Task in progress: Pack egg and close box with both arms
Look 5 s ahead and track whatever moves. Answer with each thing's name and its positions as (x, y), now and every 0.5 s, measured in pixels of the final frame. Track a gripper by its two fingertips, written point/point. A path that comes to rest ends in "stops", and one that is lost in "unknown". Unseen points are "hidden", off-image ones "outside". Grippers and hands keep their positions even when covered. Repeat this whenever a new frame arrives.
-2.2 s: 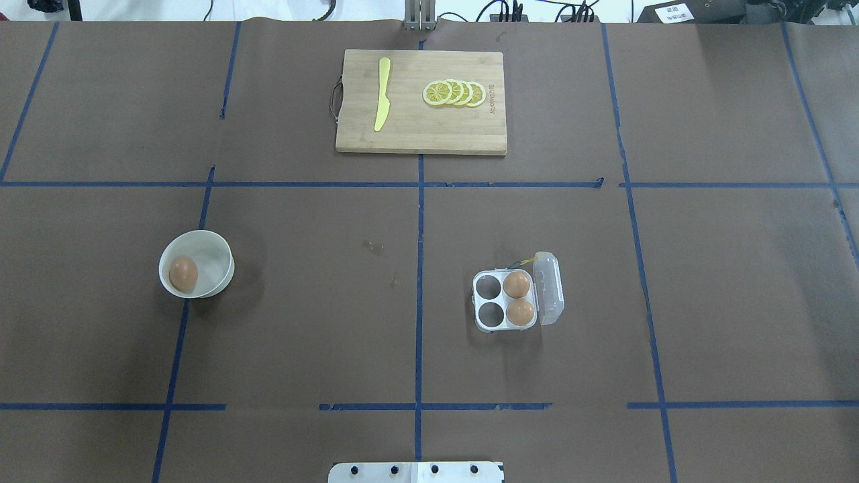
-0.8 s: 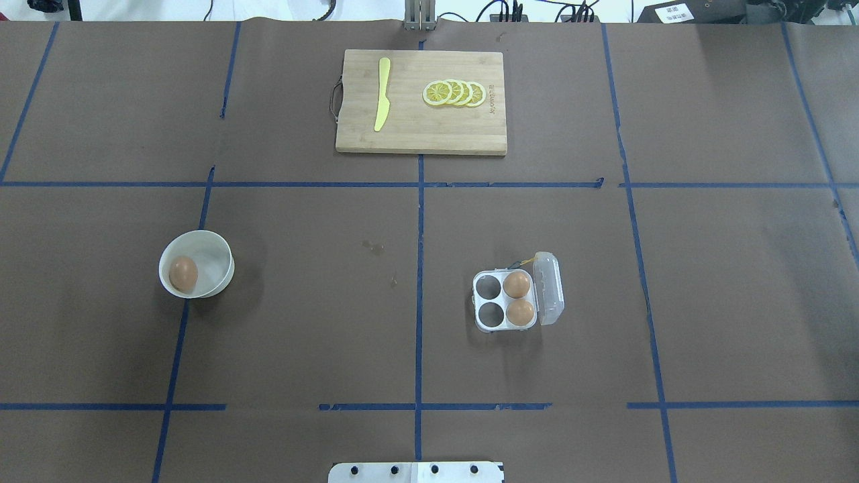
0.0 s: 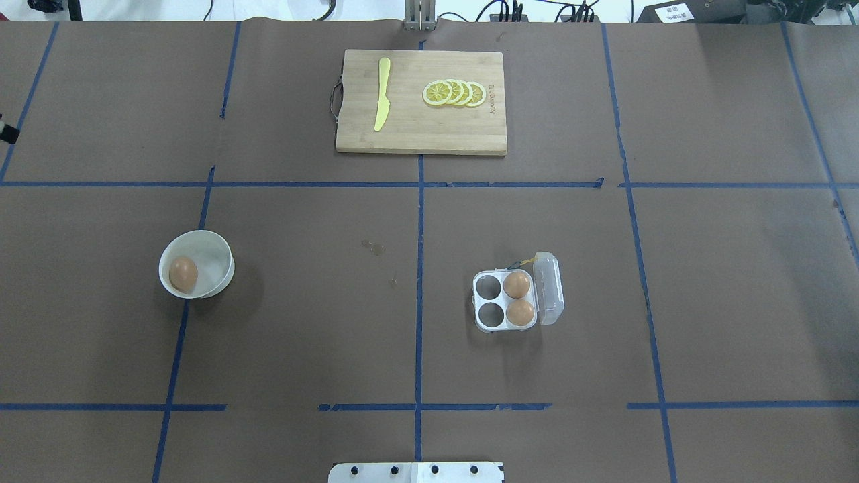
brown egg: (183, 272) (183, 272) (183, 272) (183, 272) (183, 272) (183, 272) (183, 273) (184, 274) (187, 276) (190, 278) (200, 278)
robot's left gripper: outside/(17, 134) (19, 70)/(67, 87) (93, 112)/(135, 121) (143, 181)/(186, 179) (151, 243)/(188, 237) (157, 258)/(194, 252) (162, 259)/(199, 254) (169, 263)/(205, 258) (171, 268)/(208, 264) (173, 274)/(210, 270) (191, 270)/(228, 266)

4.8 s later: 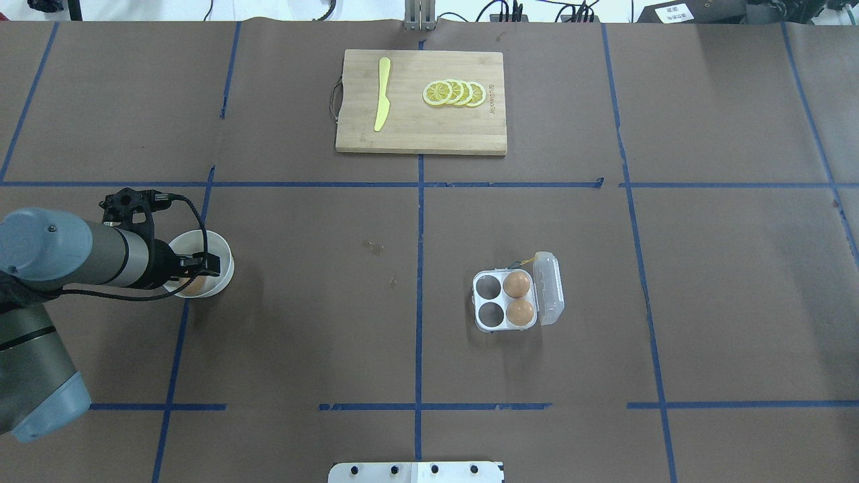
brown egg: (192, 279) (211, 277) (211, 276) (209, 276) (207, 276) (205, 276) (204, 276) (203, 276) (203, 274) (215, 261) (268, 227)
robot's left gripper: (182, 274)/(218, 270) (197, 268)/(232, 265) (197, 270)/(232, 268) (196, 270)/(232, 268) (197, 270)/(232, 270) (198, 269)/(231, 272) (201, 270)/(227, 272) (201, 270)/(227, 272) (201, 266)/(225, 268) (198, 249)/(222, 251) (226, 211)/(250, 213)

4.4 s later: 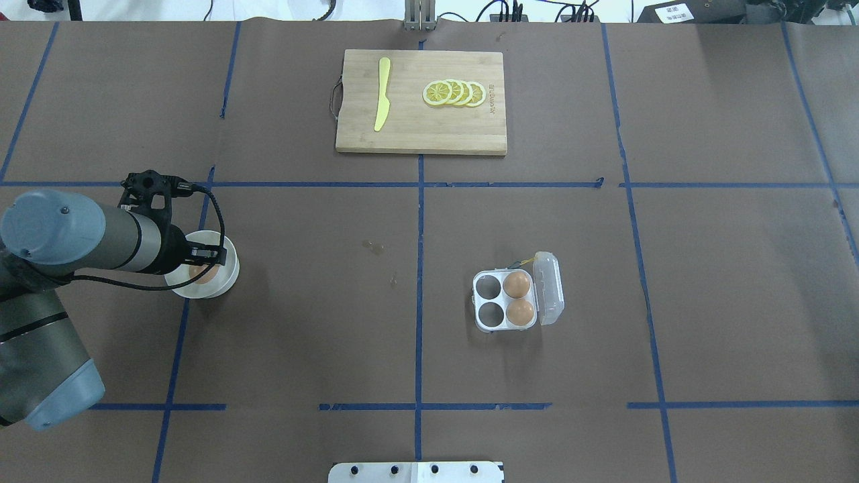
brown egg: (204, 268) (257, 235) (310, 201) (362, 183) (424, 220) (466, 251) (480, 271) (489, 289) (497, 299) (501, 305) (504, 306)
robot's left gripper: (199, 255)/(223, 258) (211, 221)/(236, 223) (279, 175)/(304, 177) (362, 173)/(383, 184) (427, 210)/(446, 226) (474, 235)/(494, 253) (477, 258)/(495, 278) (490, 275)/(508, 295) (498, 286)/(516, 306) (498, 291)/(516, 311) (503, 292)/(521, 312)

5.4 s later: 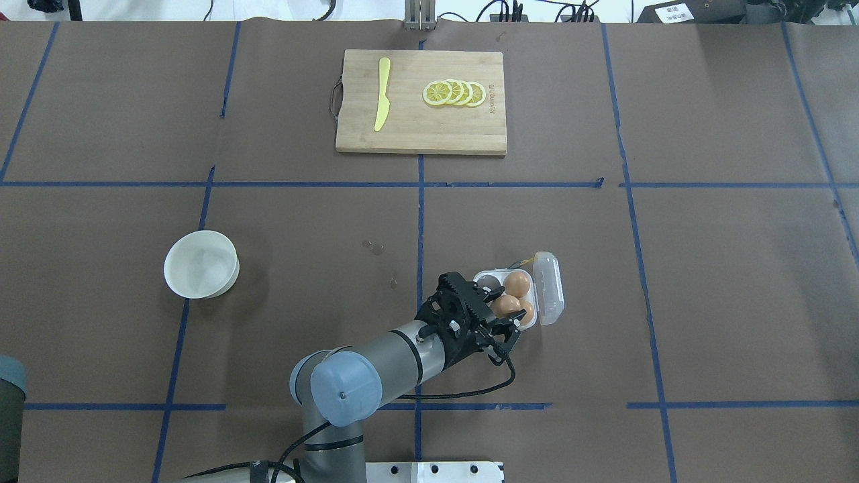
robot's left gripper: (506, 292)/(524, 312) (505, 291)/(525, 314) (505, 286)/(532, 316) (495, 253)/(528, 291) (405, 205)/(448, 235) (262, 149)/(313, 160) (96, 121)/(151, 131) outside outside outside outside
robot's right gripper: outside outside outside outside outside outside outside outside (780, 237)/(824, 237) (659, 278)/(706, 280) (547, 310)/(595, 312)

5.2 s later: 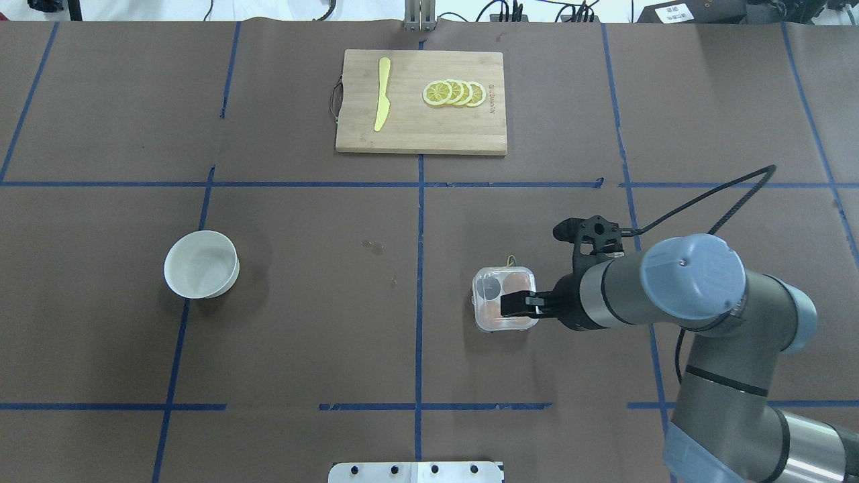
robot's right gripper: (507, 310)/(557, 313) (487, 280)/(542, 287) (555, 220)/(611, 222) (698, 159)/(757, 146) outside outside outside outside outside stops

